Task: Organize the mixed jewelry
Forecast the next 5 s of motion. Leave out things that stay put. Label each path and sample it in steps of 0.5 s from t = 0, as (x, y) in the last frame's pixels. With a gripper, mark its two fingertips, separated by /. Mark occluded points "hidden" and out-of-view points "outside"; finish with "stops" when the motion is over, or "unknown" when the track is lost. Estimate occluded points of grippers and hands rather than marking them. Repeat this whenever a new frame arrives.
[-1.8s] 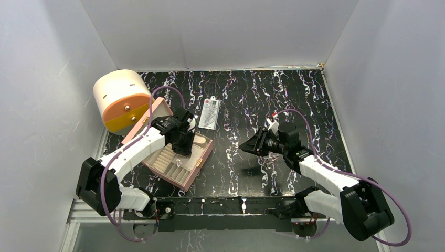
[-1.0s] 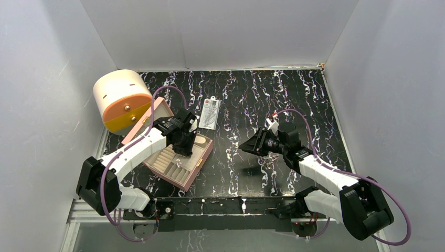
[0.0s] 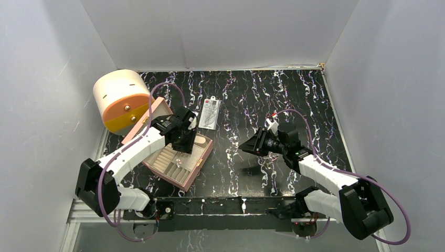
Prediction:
robot's left gripper: (185, 151)/(191, 152) (178, 137)/(188, 139) (165, 132)/(183, 135) (159, 130)/(177, 132) (143, 153)/(161, 146) (153, 167)/(169, 157) (156, 168)/(170, 155) (155, 168)/(170, 156) (153, 169)/(170, 159) (160, 177)/(176, 170) (165, 178)/(181, 171)
robot's right gripper: (239, 146)/(243, 148) (246, 143)/(252, 145) (256, 143)/(266, 146) (254, 136)/(265, 139) (242, 143)/(252, 144) (214, 129)/(224, 129) (204, 133)/(213, 133) (201, 136)/(210, 135) (201, 140)/(209, 139) stops

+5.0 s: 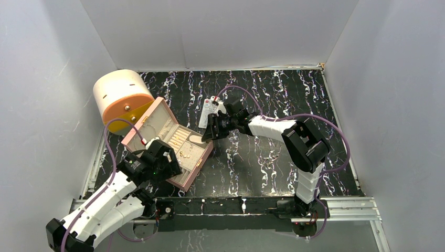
pink jewelry box: (170, 146) (172, 144) (177, 140) (181, 135) stops
thin chain necklace: (268, 161) (268, 161) (268, 161) (268, 161) (268, 161) (268, 161) (268, 161) (268, 161) (267, 158) (262, 146) (245, 134)
robot's left gripper: (165, 178)/(181, 171) (167, 177)/(182, 172) (170, 172)/(185, 168) (170, 159)/(186, 155) (167, 150)/(183, 147) (180, 141)/(195, 139) (191, 136)/(205, 135) (192, 133)/(206, 132) (193, 131)/(207, 130) (194, 127)/(209, 125) (203, 106)/(215, 107)
robot's right gripper: (202, 140)/(208, 140) (206, 141)/(211, 141) (210, 139)/(216, 139) (212, 132)/(221, 133) (246, 138)/(257, 141) (273, 156)/(278, 158) (272, 158)/(277, 161) (275, 159)/(275, 159) (275, 150)/(275, 150) (261, 133)/(261, 133) (241, 118)/(241, 118)

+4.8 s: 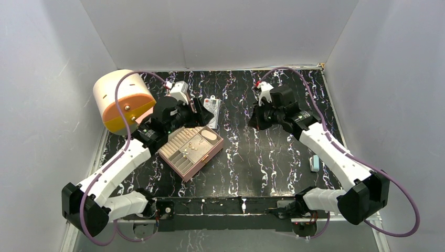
thin chain necklace: (252, 137) (236, 129) (221, 124) (208, 121) (195, 121) (182, 121) (177, 116) stops
robot's left gripper: (199, 115)/(213, 114) (206, 102)/(216, 105) (188, 88)/(197, 89) (185, 93)/(193, 96) (153, 98)/(168, 94) (143, 104)/(158, 97) stops
robot's right gripper: (248, 124)/(248, 124) (233, 111)/(233, 111) (219, 106)/(219, 106) (207, 102)/(207, 102) (190, 111)/(190, 111) (180, 109)/(180, 109) (174, 105)/(174, 105) (170, 103)/(170, 103) (170, 104)/(170, 104) (172, 103)/(172, 103) (173, 99)/(173, 99)

